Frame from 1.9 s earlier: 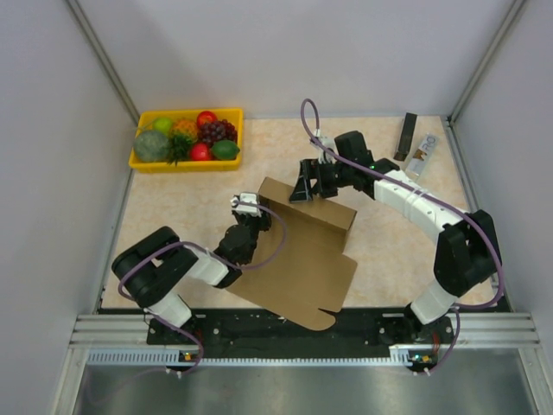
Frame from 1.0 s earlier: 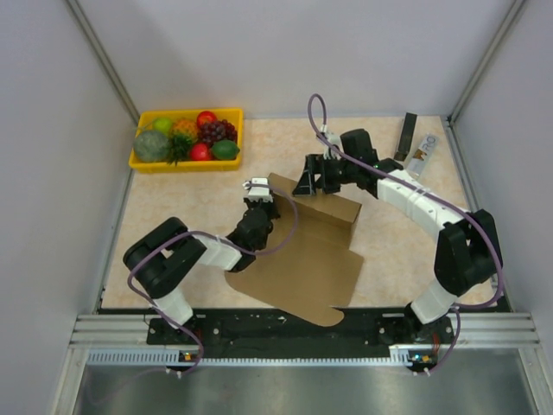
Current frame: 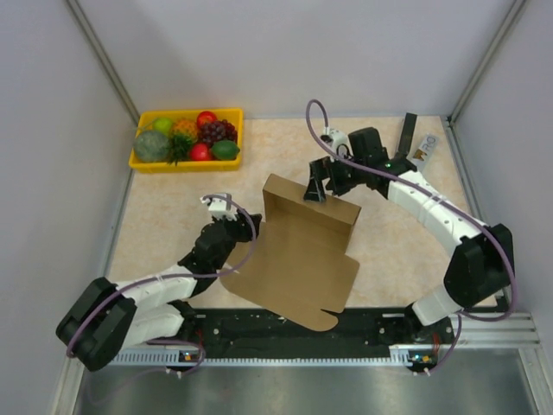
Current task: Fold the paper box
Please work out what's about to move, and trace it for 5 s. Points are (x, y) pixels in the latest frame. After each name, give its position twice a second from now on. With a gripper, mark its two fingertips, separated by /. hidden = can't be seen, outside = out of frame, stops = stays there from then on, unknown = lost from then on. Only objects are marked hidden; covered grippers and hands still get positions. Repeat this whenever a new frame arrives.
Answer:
brown cardboard box: (296, 247) (296, 247) (296, 247) (298, 242) (303, 232) (303, 228) (302, 226) (301, 224) (301, 225) (298, 224) (290, 224)
robot's left gripper: (246, 214)/(259, 214) (243, 218)/(255, 219) (241, 227)/(253, 228) (240, 224)/(252, 226) (232, 229)/(246, 229) (235, 251)/(252, 245) (232, 272)/(249, 259) (240, 280)/(255, 265) (237, 273)/(253, 261) (245, 242)/(260, 239) (261, 174)/(275, 174)
robot's right gripper: (304, 198)/(325, 188) (304, 209)/(324, 188) (304, 211)/(322, 192) (307, 205)/(322, 191) (322, 189)/(338, 180) (331, 181)/(346, 175) (334, 179)/(349, 174) (338, 179)/(353, 176) (343, 196)/(364, 194) (342, 188)/(356, 186) (326, 182)/(339, 177)

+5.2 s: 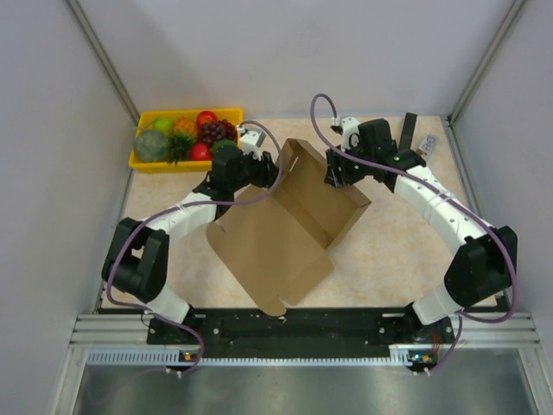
brown cardboard box: (290, 222) (288, 223) (286, 225) (282, 229) (277, 234) (272, 239) (268, 244) (266, 247) (269, 249) (282, 253) (286, 259)
robot's left gripper: (272, 167)/(281, 170) (283, 164)/(284, 165) (280, 165)/(284, 168) (279, 164)/(285, 168) (281, 162)/(288, 166) (279, 175)/(279, 175) (272, 175)/(278, 177) (263, 180)/(274, 185) (270, 186)/(270, 186) (274, 192)/(274, 192) (279, 193)/(279, 193)
robot's right gripper: (326, 181)/(339, 174) (324, 188)/(337, 180) (320, 189)/(333, 181) (314, 188)/(327, 181) (308, 194)/(320, 186) (304, 196)/(316, 188) (302, 200)/(315, 192) (297, 205)/(310, 197) (294, 205)/(312, 194) (300, 207)/(321, 194) (302, 213)/(316, 203)

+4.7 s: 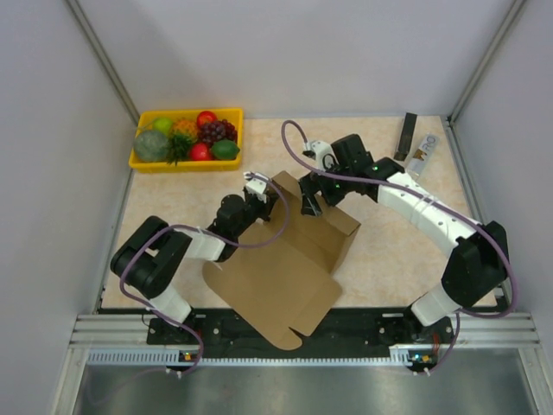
robot's left gripper: (278, 194)/(278, 194) (279, 195)/(280, 195) (278, 198)/(279, 198) (277, 197)/(277, 197) (258, 204)/(280, 210) (242, 206)/(265, 211) (251, 162)/(269, 159) (267, 179)/(275, 177) (270, 181)/(273, 181) (243, 179)/(263, 178) (213, 218)/(237, 211)
robot's right gripper: (302, 212)/(322, 197) (302, 219)/(316, 208) (303, 218)/(318, 208) (301, 218)/(314, 209) (298, 220)/(311, 211) (298, 220)/(312, 211) (300, 222)/(314, 212) (301, 221)/(315, 211) (300, 220)/(314, 209) (299, 223)/(317, 209) (298, 220)/(321, 204)

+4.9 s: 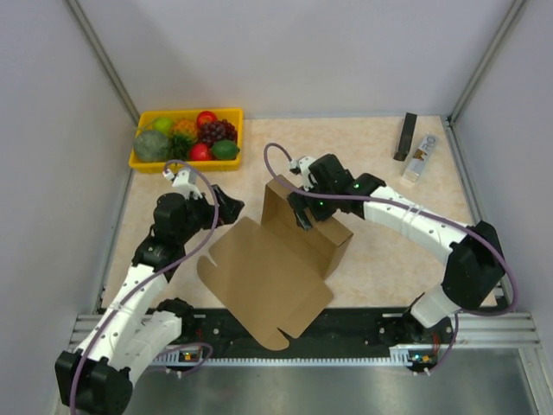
brown cardboard box: (279, 262) (278, 262) (277, 263) (277, 263) (277, 263) (277, 263) (277, 263) (277, 263) (284, 260) (289, 250) (287, 238)
robot's left gripper: (218, 207)/(241, 202) (210, 240)/(233, 229) (220, 242)/(240, 232) (206, 242)/(228, 229) (195, 273)/(216, 252) (220, 305)/(236, 287) (222, 310)/(236, 295) (229, 311)/(244, 298) (236, 309)/(243, 302) (242, 293)/(242, 293) (229, 264)/(229, 264)
robot's right gripper: (298, 223)/(319, 208) (301, 215)/(329, 196) (330, 271)/(359, 261) (325, 337)/(339, 310) (274, 297)/(289, 276) (275, 279)/(290, 260) (272, 279)/(287, 259) (272, 274)/(287, 254) (274, 272)/(289, 253) (275, 270)/(291, 251) (298, 229)/(319, 214)

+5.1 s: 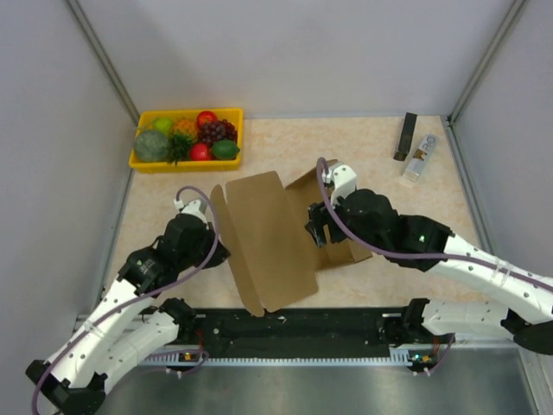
brown cardboard box: (287, 235) (288, 218) (291, 207) (297, 210) (299, 210) (295, 210) (293, 206) (288, 194) (292, 192) (290, 190) (286, 187)
robot's left gripper: (228, 253)/(228, 253) (227, 210)/(227, 210) (233, 187)/(233, 187) (246, 174)/(246, 174) (252, 171)/(252, 171) (242, 156)/(255, 164) (200, 207)/(229, 207) (205, 210)/(230, 205) (219, 192)/(232, 192) (228, 185)/(228, 185) (231, 166)/(231, 166)
robot's right gripper: (307, 224)/(329, 210) (323, 214)/(345, 203) (316, 190)/(338, 180) (315, 133)/(329, 117) (305, 147)/(308, 136) (304, 145)/(304, 145) (312, 144)/(312, 144) (315, 135)/(315, 134) (318, 134)/(318, 134) (320, 137)/(320, 137) (329, 155)/(332, 153)

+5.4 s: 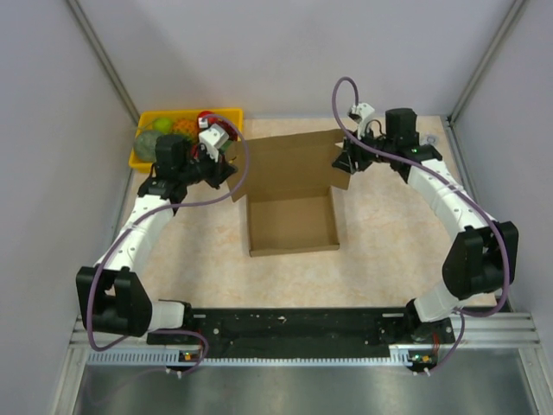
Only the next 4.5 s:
brown cardboard box: (290, 191) (291, 193) (293, 195) (293, 196) (293, 198) (292, 207) (290, 216) (288, 222) (288, 226) (287, 227)
robot's left gripper: (236, 168)/(236, 168) (237, 166)/(237, 166) (245, 169)/(245, 169) (247, 170)/(247, 170) (249, 170)/(249, 170) (247, 183)/(247, 183) (246, 195)/(246, 195) (244, 199)/(244, 199) (243, 203)/(243, 203) (241, 207)/(241, 207)
robot's right gripper: (332, 165)/(339, 159) (333, 163)/(333, 163) (337, 165)/(338, 165) (338, 169)/(338, 169) (338, 171)/(338, 171) (338, 183)/(338, 183) (337, 189)/(337, 189) (333, 196)/(340, 196) (334, 216)/(358, 212) (339, 227)/(362, 220)

